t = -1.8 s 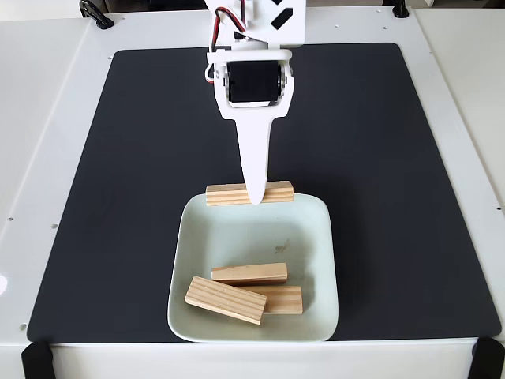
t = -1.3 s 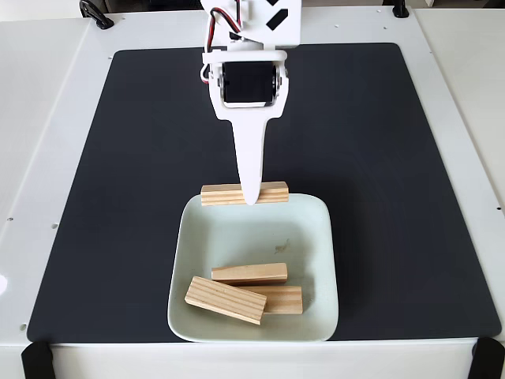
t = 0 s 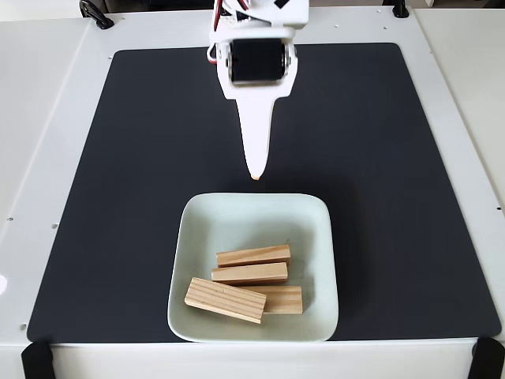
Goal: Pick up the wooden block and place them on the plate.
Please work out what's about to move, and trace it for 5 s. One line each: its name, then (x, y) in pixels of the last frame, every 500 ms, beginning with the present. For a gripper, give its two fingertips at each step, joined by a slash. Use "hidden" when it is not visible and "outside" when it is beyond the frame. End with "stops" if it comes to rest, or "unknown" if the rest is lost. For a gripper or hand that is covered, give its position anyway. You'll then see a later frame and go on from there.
gripper: (257, 178)/(257, 178) (275, 41)/(275, 41) outside (245, 32)/(245, 32) (251, 91)/(251, 91) stops

